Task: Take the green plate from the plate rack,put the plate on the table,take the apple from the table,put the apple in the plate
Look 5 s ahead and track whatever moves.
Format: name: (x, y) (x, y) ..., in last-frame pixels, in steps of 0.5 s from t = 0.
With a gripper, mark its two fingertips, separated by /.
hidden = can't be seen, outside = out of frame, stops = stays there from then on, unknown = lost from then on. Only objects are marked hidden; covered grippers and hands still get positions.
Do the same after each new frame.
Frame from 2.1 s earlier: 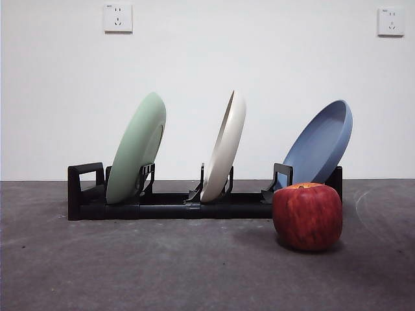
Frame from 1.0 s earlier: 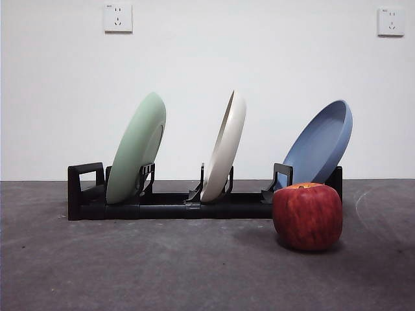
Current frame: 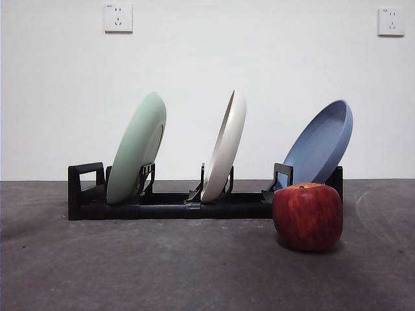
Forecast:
green plate: (136, 148) (136, 148) (136, 148) (136, 148) (136, 148) (136, 148) (137, 144) (138, 107) (98, 3) (69, 38) (80, 115)
left gripper: outside outside outside (84, 0)/(108, 4) (106, 42)/(134, 40) (135, 99)/(170, 88) (162, 102)/(169, 101) (160, 85)/(168, 85) outside outside (126, 66)/(135, 70)

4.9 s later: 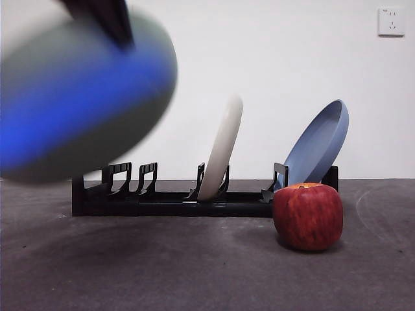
green plate: (75, 100) (120, 221) (126, 239) (158, 243) stops
red apple: (307, 216) (307, 216) (307, 216) (307, 216) (307, 216) (307, 216) (307, 216) (304, 205) (291, 152) (178, 27) (149, 132)
left gripper: (118, 45)/(127, 49) (184, 212)/(191, 219) (184, 251)/(196, 259) (163, 264)/(205, 281) outside outside outside outside outside outside outside
right gripper: outside outside outside outside outside (309, 98)/(366, 116) (287, 178)/(348, 183) (271, 204)/(330, 201) (263, 150)/(316, 149) (149, 11)/(204, 45) (117, 127)/(180, 136)

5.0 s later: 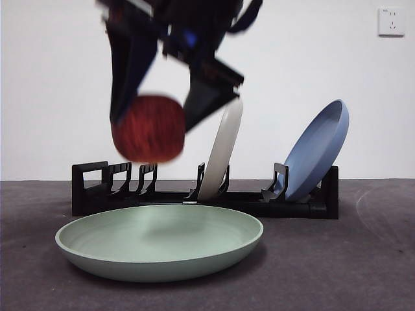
red apple: (148, 129) (161, 211) (161, 216) (167, 217) (165, 217) stops
right gripper: (116, 124)/(180, 133) (130, 215)/(190, 203) (129, 221)/(189, 208) (133, 237)/(198, 224) (143, 189)/(205, 186) (159, 58)/(219, 78) outside outside outside outside outside

